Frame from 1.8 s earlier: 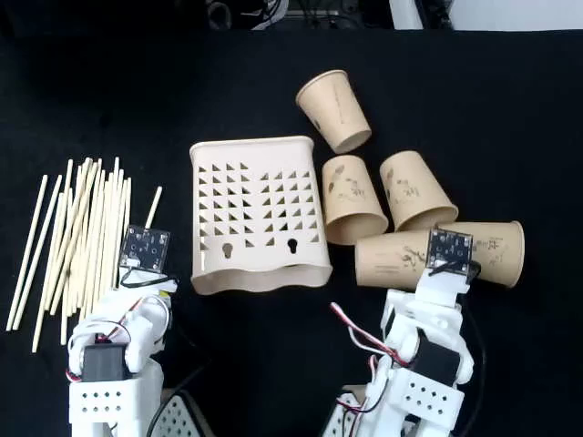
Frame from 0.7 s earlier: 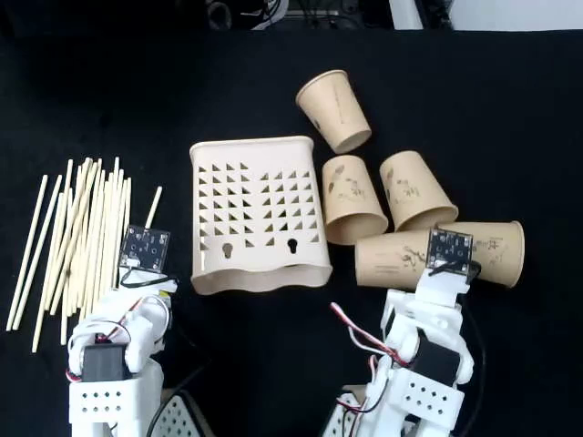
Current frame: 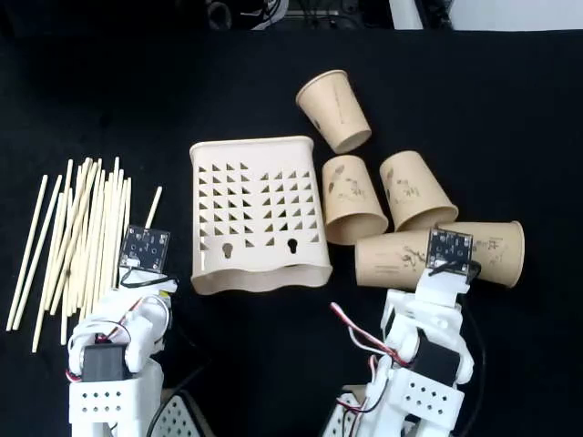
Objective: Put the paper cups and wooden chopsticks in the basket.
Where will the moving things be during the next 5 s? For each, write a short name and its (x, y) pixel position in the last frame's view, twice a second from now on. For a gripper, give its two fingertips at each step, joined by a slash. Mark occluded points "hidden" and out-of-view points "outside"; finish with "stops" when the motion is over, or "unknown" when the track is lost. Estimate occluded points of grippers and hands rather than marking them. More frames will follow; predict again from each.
left gripper: (162, 299)/(155, 299) (162, 299)/(155, 299) (162, 299)/(155, 299) (162, 299)/(155, 299) (162, 299)/(155, 299) (162, 299)/(155, 299) (162, 299)/(155, 299) (164, 298)/(155, 299) (173, 298)/(162, 296) (192, 263)/(161, 259) (211, 274)/(163, 254)

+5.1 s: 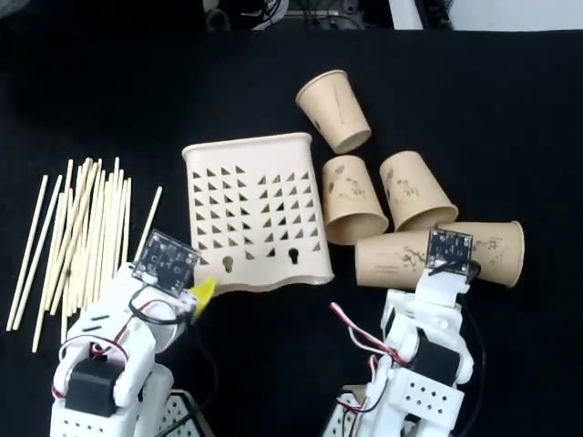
beige plastic basket: (256, 213) (256, 213) (256, 212) (253, 211) (255, 206) (243, 208) (230, 212) (240, 186) (234, 184) (236, 194) (249, 207)
left gripper: (215, 279)/(164, 255) (214, 290)/(164, 262) (212, 301)/(164, 269) (204, 288)/(179, 271) (191, 267)/(179, 258) (173, 244)/(164, 239) (176, 191)/(167, 190) (187, 153)/(179, 152) (174, 164)/(165, 163) (179, 205)/(166, 201) (192, 195)/(174, 192)

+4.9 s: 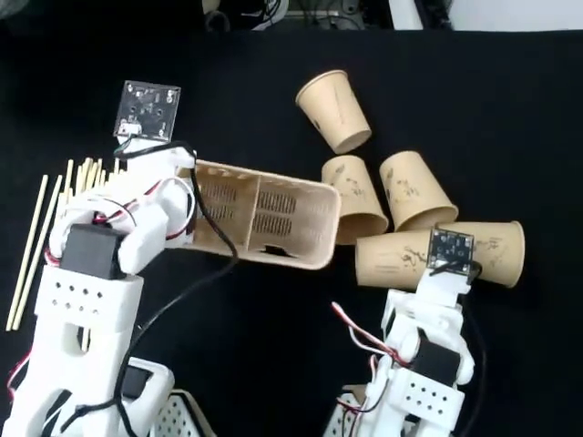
beige plastic basket: (250, 214) (248, 178) stops
left gripper: (185, 202)/(174, 198) (219, 165)/(173, 166) (196, 145)/(128, 147) (131, 212)/(74, 210) (119, 226)/(65, 230) (120, 227)/(67, 239) (121, 229)/(68, 243) (122, 231)/(68, 244) (124, 236)/(66, 249) stops
right gripper: (424, 297)/(416, 295) (424, 297)/(416, 295) (426, 278)/(415, 282) (434, 234)/(402, 261) (415, 216)/(381, 245) (389, 205)/(360, 231) (383, 208)/(357, 230) (391, 219)/(368, 239) (392, 219)/(371, 237) (390, 215)/(369, 230) (382, 217)/(367, 228)

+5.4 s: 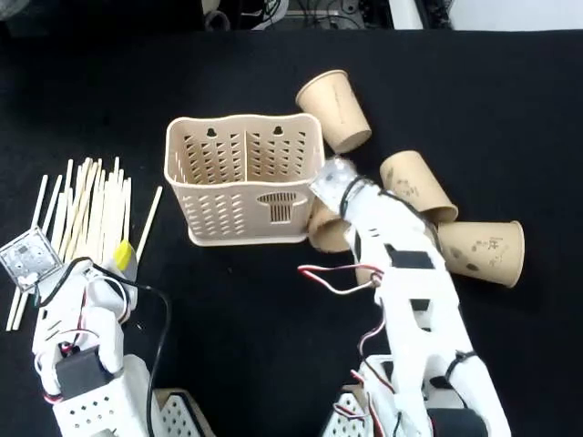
brown paper cup: (341, 206) (353, 214) (350, 181) (343, 137) (271, 137) (288, 144) (281, 157) stops
brown paper cup: (399, 259) (403, 278) (403, 275) (403, 274) (403, 274) (403, 274) (403, 274) (403, 274) (407, 276) (404, 283) (401, 284)
left gripper: (126, 239)/(64, 253) (125, 238)/(64, 253) (125, 238)/(64, 253) (125, 238)/(64, 253) (125, 238)/(64, 253) (133, 238)/(71, 251) (133, 238)/(71, 251) (133, 238)/(71, 251) (133, 238)/(71, 251) (141, 241)/(79, 250) (144, 242)/(82, 249)
right gripper: (373, 221)/(363, 228) (383, 219)/(374, 224) (387, 173)/(377, 177) (390, 118)/(377, 121) (311, 126)/(301, 129) (322, 129)/(307, 135) (343, 135)/(318, 141) (418, 178)/(393, 183) (446, 259)/(422, 258) (456, 275)/(432, 272) (450, 277)/(432, 275)

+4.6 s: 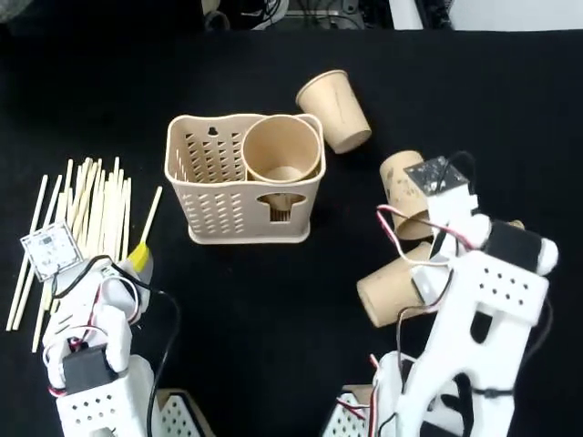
brown paper cup: (403, 285) (401, 284) (404, 274) (410, 253) (417, 213) (402, 175) (353, 155) (304, 134) (289, 139) (283, 147) (281, 150)
brown paper cup: (483, 251) (483, 251) (486, 249) (491, 243) stops
right gripper: (456, 277)/(432, 274) (449, 277)/(432, 275) (444, 277)/(433, 276) (442, 257)/(434, 256) (447, 214)/(439, 215) (433, 177)/(424, 181) (382, 156)/(374, 161) (332, 136)/(324, 141) (308, 142)/(292, 153) (350, 151)/(327, 163) (481, 155)/(455, 160)

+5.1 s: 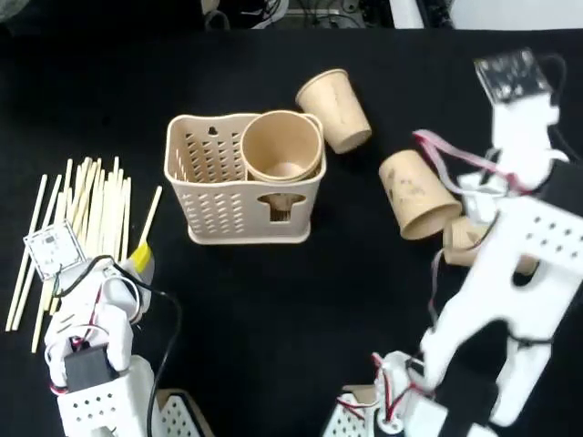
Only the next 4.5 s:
brown paper cup: (493, 240) (492, 240) (487, 241) (499, 234) (493, 199) (415, 145) (326, 133) (296, 132) (288, 133) (282, 139)
brown paper cup: (418, 194) (419, 193) (418, 194) (420, 190) (425, 184) hidden hidden hidden hidden hidden
right gripper: (507, 180)/(481, 178) (526, 213)/(503, 213) (533, 235)/(517, 236) (538, 235)/(528, 236) (529, 212)/(519, 214) (466, 172)/(456, 175) (371, 136)/(363, 142) (330, 131)/(322, 139) (325, 132)/(309, 145) (336, 129)/(315, 147)

